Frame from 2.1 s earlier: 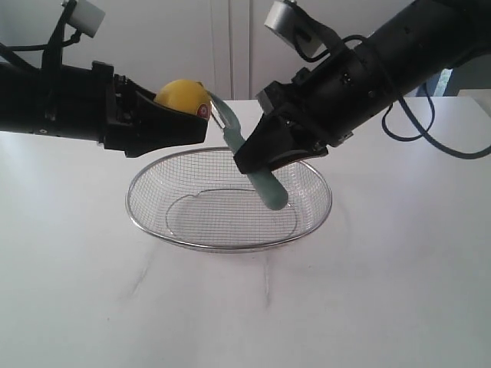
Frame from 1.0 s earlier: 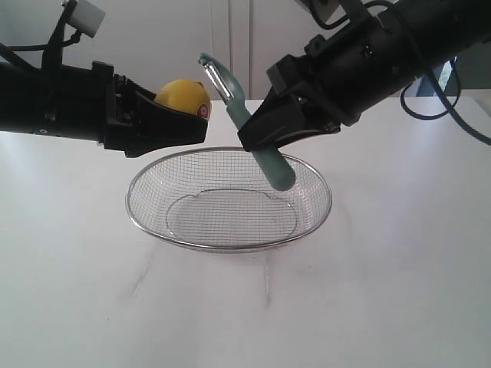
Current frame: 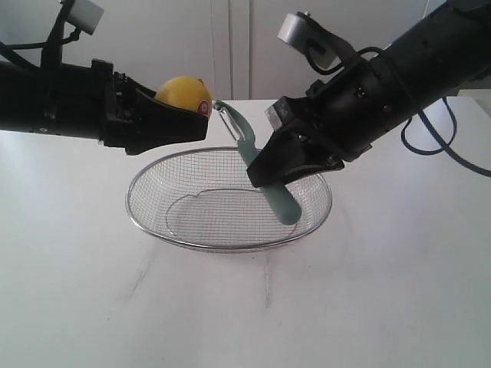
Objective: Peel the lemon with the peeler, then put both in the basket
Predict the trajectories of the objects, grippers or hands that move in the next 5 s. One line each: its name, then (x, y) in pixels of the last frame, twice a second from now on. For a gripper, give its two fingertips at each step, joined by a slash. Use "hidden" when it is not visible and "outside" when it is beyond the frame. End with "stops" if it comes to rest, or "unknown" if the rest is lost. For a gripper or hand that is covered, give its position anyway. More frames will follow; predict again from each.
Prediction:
teal peeler: (257, 163) (253, 144) (249, 126) (247, 146) (245, 159) (244, 133) (246, 116) (249, 115) (249, 115) (249, 115) (250, 110)
robot's right gripper: (252, 176)/(267, 178) (246, 159)/(261, 161) (243, 140)/(259, 143) (241, 163)/(256, 167) (239, 176)/(253, 180) (235, 154)/(250, 158) (238, 127)/(253, 131) (244, 132)/(259, 135) stops

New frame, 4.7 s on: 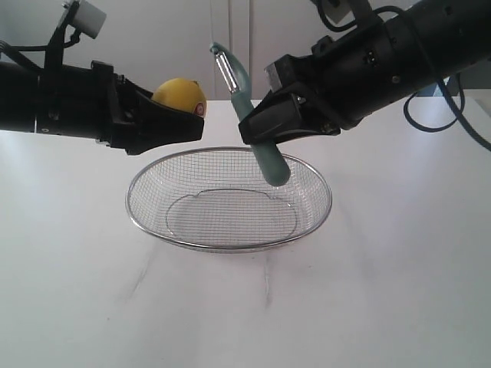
teal peeler: (249, 115) (251, 107) (272, 109) (313, 126) (342, 139) (340, 136) (327, 132) (310, 143) (290, 150) (278, 151) (267, 168)
robot's left gripper: (184, 118)/(206, 128) (182, 123)/(204, 135) (180, 125)/(202, 138) (179, 125)/(201, 135) stops
robot's right gripper: (244, 132)/(260, 134) (244, 131)/(260, 134) (260, 122)/(276, 124) (294, 138)/(312, 138) (341, 165)/(360, 160) (335, 147)/(353, 143) (322, 148)/(339, 145) (310, 154)/(327, 151) (285, 162)/(301, 158) (275, 160)/(290, 156) (261, 184)/(274, 178)

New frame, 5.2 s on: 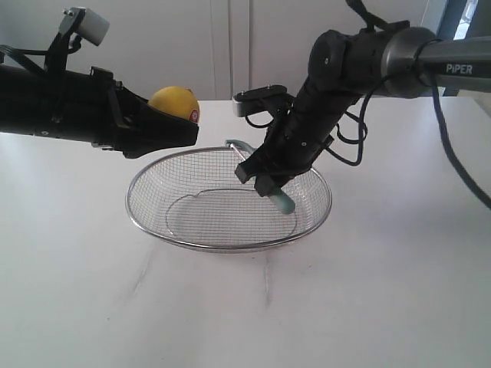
yellow lemon: (173, 112) (173, 112) (173, 112) (172, 111) (171, 110) (171, 110) (170, 113) (170, 117) (170, 122) (167, 130) (141, 126)
teal peeler: (261, 176) (274, 186) (243, 207) (237, 205) stops
robot's left gripper: (176, 124)/(200, 134) (176, 124)/(200, 134) (176, 124)/(200, 134) (174, 122)/(198, 132) (173, 122)/(198, 132) (173, 122)/(198, 132) (173, 122)/(198, 132) (171, 128)/(196, 140) (172, 131)/(196, 143) (170, 138)/(193, 152) (136, 137)/(167, 144)
robot's right gripper: (260, 190)/(273, 185) (274, 200)/(287, 194) (270, 202)/(291, 192) (268, 184)/(292, 177) (290, 170)/(290, 170) (305, 156)/(305, 156) (357, 142)/(357, 142) (413, 132)/(413, 132) (420, 132)/(420, 132) stops

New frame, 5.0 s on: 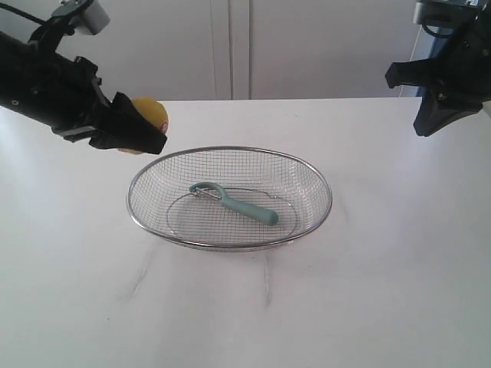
yellow lemon: (141, 126) (149, 136) (163, 155) (180, 176) (185, 185) (185, 182) (185, 192) (189, 196) stops
robot's left gripper: (136, 137)/(167, 144) (126, 152)/(162, 170) (161, 166)/(195, 181) (173, 186)/(205, 201) (174, 185)/(202, 205) (175, 182)/(202, 202) (173, 180)/(205, 203) (173, 157)/(206, 179) (181, 167)/(183, 168) (158, 169)/(160, 169) (73, 165)/(76, 165)

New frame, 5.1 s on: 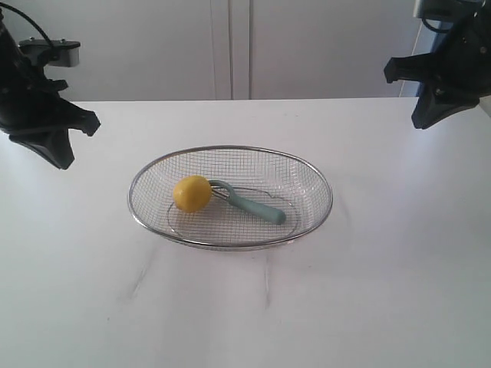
robot's left gripper: (67, 164)/(70, 164) (67, 172)/(70, 172) (57, 181)/(60, 181) stops
robot's right gripper: (418, 125)/(418, 125) (417, 122)/(417, 122) (417, 122)/(417, 122) (416, 117)/(417, 117) (421, 124)/(421, 124) (462, 86)/(462, 86) outside outside outside outside outside

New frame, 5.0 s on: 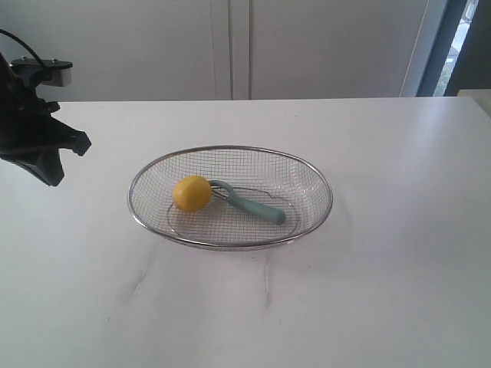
robot's left gripper: (56, 180)/(59, 181) (56, 180)/(59, 181) (56, 180)/(59, 181) (57, 179)/(60, 179) (71, 146)/(74, 146) (74, 137)/(77, 137) (74, 136)/(77, 136) (74, 136)/(77, 136) (55, 115)/(58, 115) outside/(1, 123) outside

